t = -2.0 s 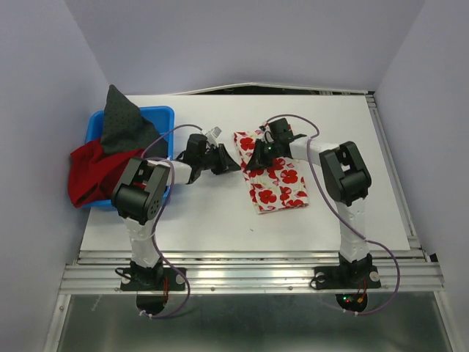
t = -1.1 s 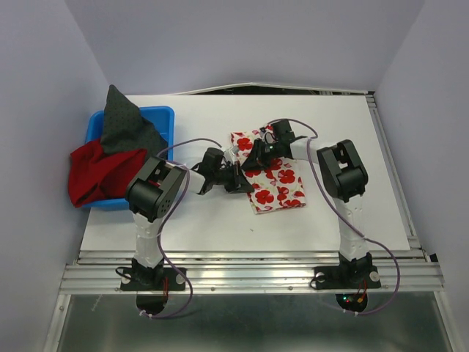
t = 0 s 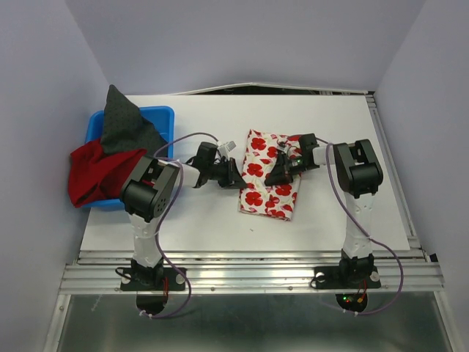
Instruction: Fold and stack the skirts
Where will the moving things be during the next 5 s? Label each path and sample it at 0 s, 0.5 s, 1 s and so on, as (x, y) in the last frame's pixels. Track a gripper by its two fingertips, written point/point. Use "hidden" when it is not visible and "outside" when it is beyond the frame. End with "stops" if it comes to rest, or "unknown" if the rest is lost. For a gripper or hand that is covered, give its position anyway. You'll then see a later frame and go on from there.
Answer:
white skirt with red flowers: (270, 175) (271, 174) (270, 174) (269, 175) (267, 175) (266, 175) (264, 175) (259, 173) (255, 173) (252, 172) (249, 172)
robot's left gripper: (246, 186)/(247, 185) (237, 179)/(244, 203) (252, 199)/(248, 221) (268, 186)/(265, 206) (262, 201)/(262, 202) (260, 199)/(259, 213) (243, 200)/(242, 217) (255, 194)/(254, 209) (253, 210)/(253, 210) (253, 191)/(253, 191) (250, 195)/(250, 195)
robot's right gripper: (265, 183)/(266, 185) (264, 183)/(266, 184) (264, 183)/(265, 184) (263, 183)/(264, 185) (261, 185)/(262, 186) (259, 186)/(261, 187) (258, 187)/(259, 188) (254, 187)/(255, 188) (253, 189)/(254, 190) (249, 197)/(250, 197) (248, 196)/(249, 196)

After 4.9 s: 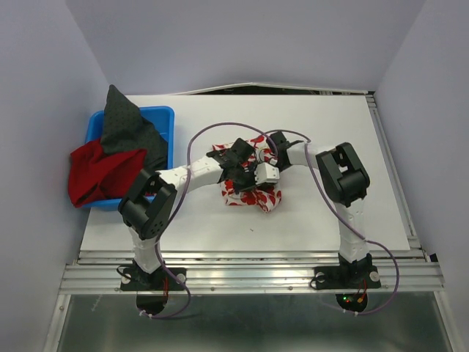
white skirt with red flowers: (249, 172) (250, 173) (255, 182) (256, 184) (255, 185) (252, 189) (250, 187) (247, 188) (247, 188) (248, 188) (252, 186)
robot's left gripper: (251, 191)/(251, 191) (249, 208)/(249, 208) (248, 217)/(248, 217) (254, 216)/(254, 216) (255, 189)/(255, 189) (253, 182)/(253, 182) (247, 178)/(247, 178) (239, 181)/(239, 181) (239, 180)/(239, 180) (240, 182)/(240, 182) (245, 177)/(245, 178)
robot's right gripper: (248, 196)/(249, 196) (245, 185)/(247, 184) (249, 151)/(253, 150) (249, 155)/(252, 154) (247, 165)/(249, 164) (244, 173)/(245, 172) (243, 174)/(245, 173) (242, 175)/(244, 173) (242, 174)/(244, 173) (241, 173)/(248, 170) (260, 165)/(271, 161)

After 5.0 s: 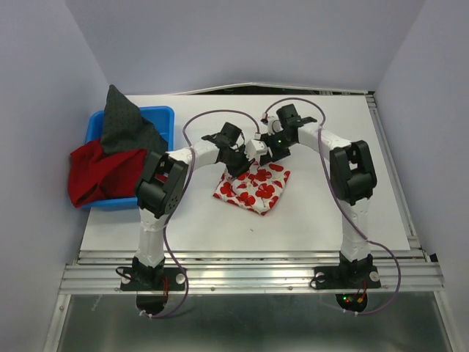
robot's right gripper: (260, 165)/(271, 161) (277, 164)/(286, 162) (271, 163)/(281, 160) (260, 170)/(268, 162) (245, 199)/(250, 189) (253, 188)/(253, 188) (273, 164)/(273, 164) (279, 171)/(279, 171) (270, 170)/(277, 170) (265, 130)/(273, 128) (252, 152)/(257, 152)

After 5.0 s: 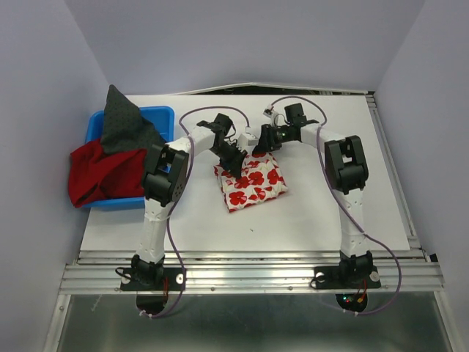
white skirt with red flowers: (251, 181) (249, 185) (247, 185) (244, 182) (241, 177) stops
robot's left gripper: (239, 178)/(240, 178) (238, 180)/(238, 181) (238, 178)/(238, 178) (239, 168)/(239, 168) (237, 161)/(237, 161) (241, 160)/(241, 160) (245, 160)/(245, 161) (245, 161)/(245, 161) (244, 161)/(245, 161) (243, 160)/(244, 161) (225, 154)/(232, 158)
robot's right gripper: (252, 153)/(256, 152) (257, 167)/(258, 166) (258, 168)/(258, 168) (259, 169)/(259, 169) (259, 170)/(259, 169) (259, 170)/(259, 169) (259, 169)/(260, 168) (281, 148)/(291, 142) (264, 126)/(273, 125) (253, 189)/(262, 191) (255, 189)/(264, 189)

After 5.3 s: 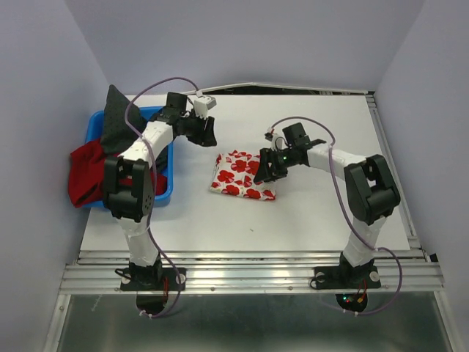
white skirt with red flowers: (245, 175) (248, 174) (257, 172) (267, 171) (284, 168) (326, 163) (351, 164) (354, 165) stops
plain red skirt: (112, 173) (112, 173) (112, 173) (112, 173) (112, 173) (112, 173) (112, 173) (112, 173) (112, 173) (114, 173) (125, 160)
robot's left gripper: (211, 141)/(218, 144) (220, 183)/(226, 186) (228, 182)/(237, 189) (183, 119)/(206, 130) (164, 150)/(189, 154) (165, 151)/(189, 158) (164, 157)/(188, 164) (163, 140)/(187, 150) (119, 141)/(147, 146) (97, 181)/(119, 194) (97, 136)/(97, 136)
robot's right gripper: (253, 181)/(262, 180) (255, 175)/(265, 174) (269, 170)/(281, 167) (262, 159)/(283, 153) (261, 172)/(281, 166) (321, 171)/(342, 167) (343, 172)/(365, 166) (348, 140)/(370, 134) (328, 142)/(349, 136) (309, 159)/(327, 153) (305, 147)/(323, 142)

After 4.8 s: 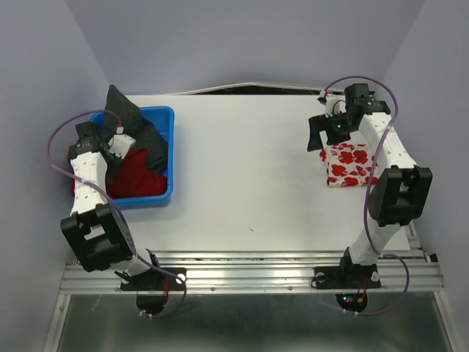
plain red skirt: (116, 173) (139, 141) (212, 144) (250, 154) (236, 153) (241, 154) (242, 155) (243, 160) (252, 167) (262, 174) (268, 178)
robot's left gripper: (107, 181)/(107, 181) (99, 81)/(99, 81) (196, 76)/(196, 76) (234, 103)/(234, 103) (237, 115)/(237, 115) (239, 116)/(239, 116) (242, 117)/(242, 117) (244, 121)/(244, 121) (218, 137)/(231, 154) (208, 181)/(209, 202) (234, 188)/(233, 206)
robot's right gripper: (307, 149)/(326, 144) (304, 140)/(321, 134) (306, 146)/(320, 139) (311, 151)/(325, 142) (278, 172)/(291, 159) (256, 178)/(266, 161) (254, 172)/(264, 159) (260, 165)/(261, 165) (297, 190)/(297, 189) (308, 199)/(308, 198) (319, 209)/(320, 209)

